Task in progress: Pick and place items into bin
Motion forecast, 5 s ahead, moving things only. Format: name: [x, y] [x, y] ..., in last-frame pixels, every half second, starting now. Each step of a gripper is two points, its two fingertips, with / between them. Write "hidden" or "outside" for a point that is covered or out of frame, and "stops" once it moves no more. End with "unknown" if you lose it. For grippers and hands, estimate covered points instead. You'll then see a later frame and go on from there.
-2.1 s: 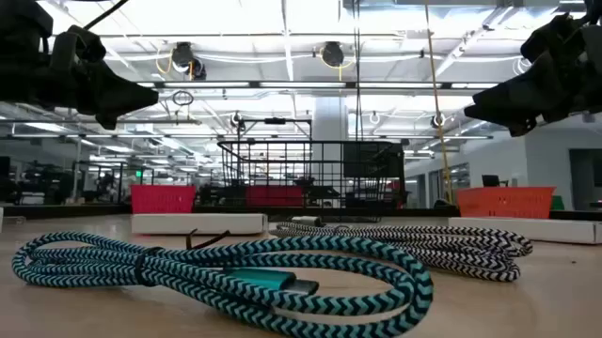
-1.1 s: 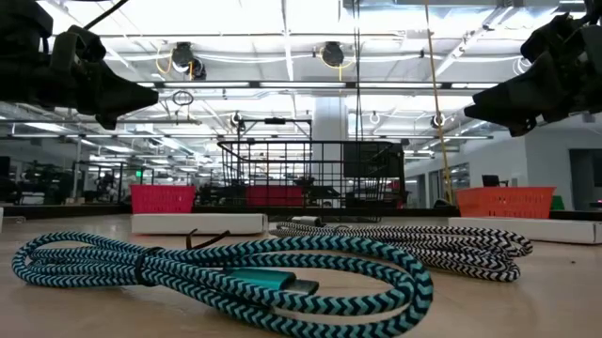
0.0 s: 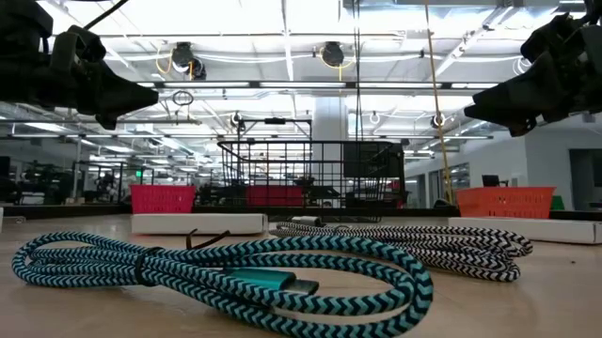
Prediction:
black-and-white braided cable: [414, 246] [414, 246] [414, 246] [414, 246] [414, 246] [415, 245] [416, 244] [382, 227] [349, 209] [315, 192] [266, 131]
robot's left gripper: [160, 99]/[159, 97] [160, 99]/[159, 97] [160, 99]/[159, 97] [160, 99]/[159, 97] [160, 99]/[159, 97] [160, 99]/[159, 97] [160, 99]/[159, 97] [161, 94]/[160, 92] [161, 80]/[159, 76] [159, 76]/[157, 71] [163, 91]/[155, 63]
robot's right gripper: [481, 125]/[473, 133] [481, 123]/[473, 132] [480, 76]/[471, 95] [470, 35]/[456, 61] [403, 79]/[393, 109] [379, 164]/[372, 180] [386, 258]/[386, 252] [390, 277]/[392, 270] [368, 265]/[369, 264] [319, 198]/[320, 198] [268, 134]/[269, 135]

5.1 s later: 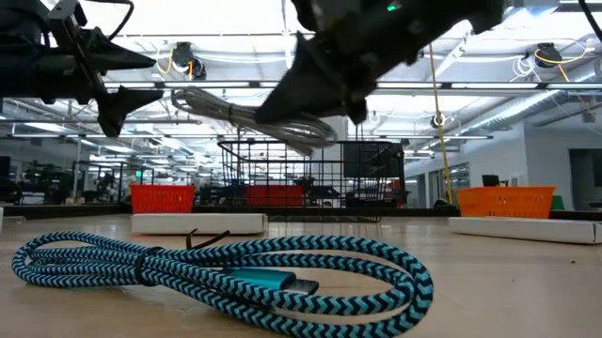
black-and-white braided cable: [256, 119] [232, 104] [229, 100] [230, 102] [235, 106] [241, 105] [241, 102] [241, 101] [234, 94] [222, 85] [191, 107]
robot's left gripper: [166, 94]/[157, 63] [176, 97]/[168, 68] [188, 78]/[176, 46] [227, 89]/[221, 57] [231, 97]/[227, 67] [228, 105]/[226, 80] [230, 95]/[230, 92] [231, 92]/[231, 91] [232, 90]/[232, 90] [216, 79]/[216, 79] [184, 95]/[184, 94]
robot's right gripper: [257, 126]/[258, 127] [235, 108]/[236, 109] [235, 109]/[236, 110] [234, 107]/[235, 108] [248, 123]/[249, 124] [251, 110]/[252, 110] [251, 115]/[252, 115] [248, 114]/[253, 117] [240, 105]/[255, 116] [258, 122]/[270, 131] [270, 105]/[278, 120]

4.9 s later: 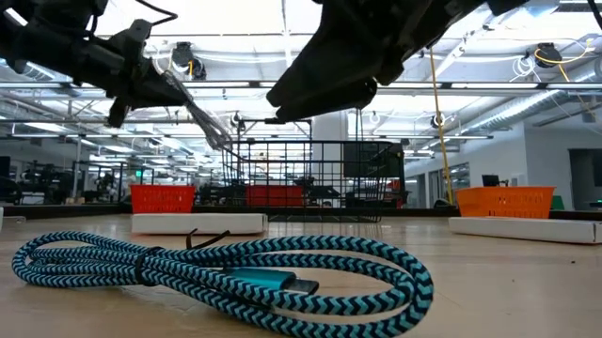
black-and-white braided cable: [196, 111] [172, 91] [160, 122] [159, 142] [159, 158] hidden hidden hidden hidden hidden hidden
robot's left gripper: [187, 101]/[187, 100] [164, 82]/[164, 82] [155, 112]/[157, 111] [153, 140]/[155, 140] [154, 145]/[160, 142] [159, 142]/[169, 135] [190, 99]/[196, 88] [213, 44]/[212, 26] [233, 23]/[229, 1] [248, 42]/[246, 21] [248, 42]/[247, 21]
robot's right gripper: [268, 107]/[278, 122] [271, 104]/[279, 119] [269, 103]/[278, 118] [276, 116]/[283, 130] [270, 109]/[278, 124] [272, 111]/[280, 126] [275, 73]/[275, 104] [278, 64]/[278, 102] [343, 47]/[328, 104] [356, 110]/[341, 179] [340, 288]/[334, 306]

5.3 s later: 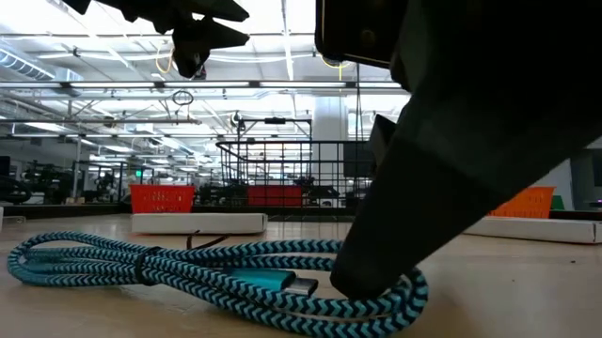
teal braided cable: [227, 280] [246, 203] [264, 127] [283, 51] [279, 36] [276, 21] [272, 11] [271, 21] [269, 32] [267, 44] [257, 64]
robot's left gripper: [250, 39]/[248, 18] [250, 44]/[249, 25] [253, 37]/[253, 15] [254, 39]/outside [253, 37]/outside [252, 37]/outside [252, 38]/outside [253, 33]/outside [248, 32]/[247, 20] [249, 39]/[249, 38] [248, 47]/[248, 46]
robot's right gripper: [347, 307]/[343, 313] [306, 247]/[306, 247] [334, 96]/[334, 96] [349, 68]/[349, 68] [331, 68]/[331, 68] [321, 46]/[321, 46] [329, 22]/[329, 22] [330, 42]/[331, 42] [329, 44]/[329, 44] [327, 42]/[331, 44] [326, 30]/[334, 35]

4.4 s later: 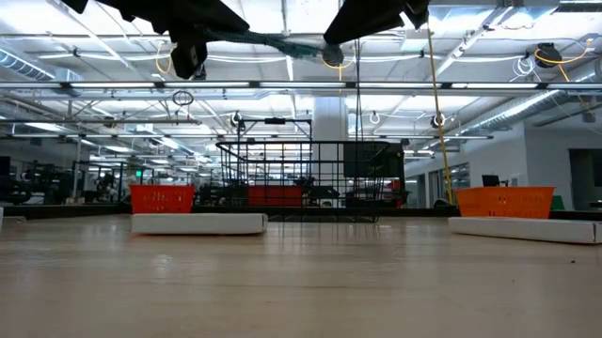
teal braided cable: [267, 40] [264, 60] [228, 81] [199, 100] [172, 123] [160, 152] [158, 164] [150, 170] [155, 186] stops
robot's left gripper: [248, 31]/[248, 30] [250, 47]/[250, 46] [223, 71]/[224, 70] [195, 95]/[196, 95] [177, 116]/[178, 116] [159, 149]/[162, 149] [163, 155]/[167, 155] [160, 162]/[177, 158] [172, 177]/[187, 172] [173, 158]/[184, 146] [134, 155]/[142, 138]
robot's right gripper: [328, 43]/[330, 44] [324, 36]/[332, 40] [344, 10]/[350, 17] [356, 38]/[360, 43] [346, 18]/[351, 24] stops

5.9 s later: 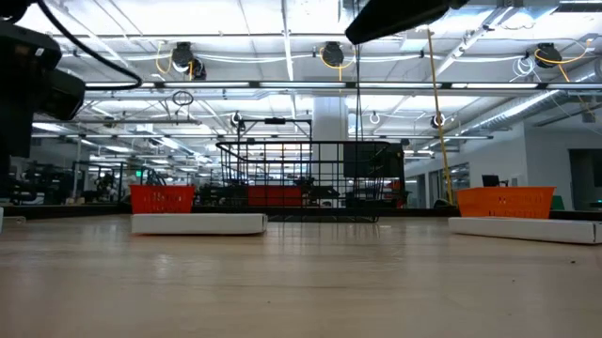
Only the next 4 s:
small white box with hang tab: [1, 220] [1, 220] [1, 220] [6, 220] [61, 217] [130, 187] [199, 130] [242, 79] [259, 67]
robot's left gripper: outside/[17, 159] outside outside outside [60, 231]/[70, 222] [133, 198]/[142, 183] [205, 140]/[211, 119] [248, 88]/[251, 65] [265, 79]/[271, 61]
robot's right gripper: [348, 41]/[351, 44] [359, 58]/[362, 59] [359, 58]/[362, 59] [359, 58]/[362, 59] [359, 58]/[362, 60] [359, 58]/[362, 60] [359, 57]/[362, 60] [359, 58]/[362, 60] [362, 80]/[366, 80]

